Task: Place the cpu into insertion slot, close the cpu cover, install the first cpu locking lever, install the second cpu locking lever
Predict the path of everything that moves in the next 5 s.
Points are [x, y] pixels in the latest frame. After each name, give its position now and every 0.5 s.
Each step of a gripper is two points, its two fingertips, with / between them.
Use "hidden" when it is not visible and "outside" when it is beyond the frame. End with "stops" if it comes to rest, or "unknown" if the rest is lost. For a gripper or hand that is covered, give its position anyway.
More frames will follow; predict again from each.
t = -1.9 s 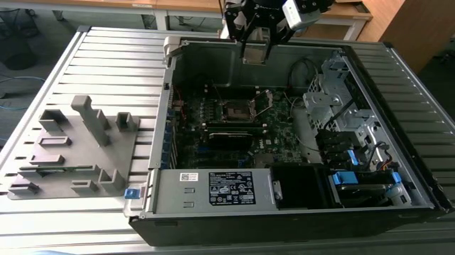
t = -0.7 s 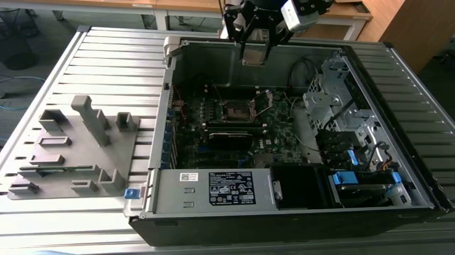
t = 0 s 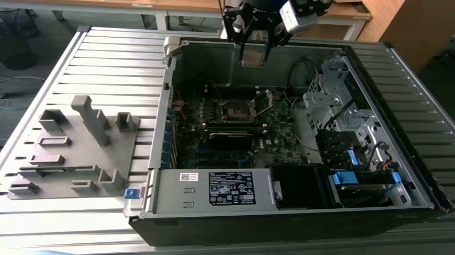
square silver CPU: [253, 58] [252, 61] [251, 63] [250, 64] [249, 66] [249, 67] [249, 67] [248, 68] [247, 70] stops
gripper: [261, 59]/[241, 58] [260, 60]/[241, 60] [259, 62]/[240, 62] [258, 64]/[239, 64] [257, 65]/[238, 65] [257, 66]/[238, 66] [257, 66]/[238, 66] [257, 67]/[238, 67] [256, 69]/[237, 70] [255, 72]/[236, 72] [254, 73]/[235, 73]

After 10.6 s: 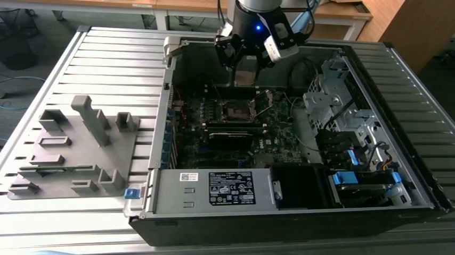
gripper: [253, 77]/[235, 77] [253, 77]/[235, 77] [253, 77]/[235, 77] [253, 77]/[235, 78] [253, 77]/[235, 78] [253, 78]/[235, 78] [253, 78]/[235, 78] [253, 80]/[234, 80] [252, 82]/[234, 82] [251, 84]/[233, 84] [250, 86]/[232, 86]

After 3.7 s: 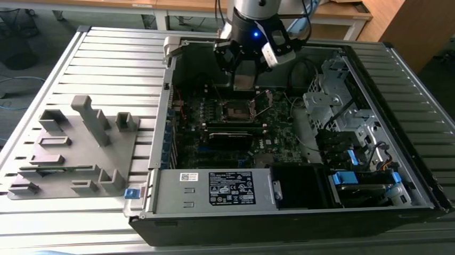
square silver CPU: [244, 83] [243, 84] [242, 86] [242, 88] [241, 89] stops
gripper: [252, 81]/[234, 81] [251, 83]/[233, 83] [250, 85]/[233, 85] [250, 86]/[232, 87] [250, 86]/[232, 87] [250, 86]/[232, 87] [250, 87]/[232, 87] [250, 88]/[233, 87] stops

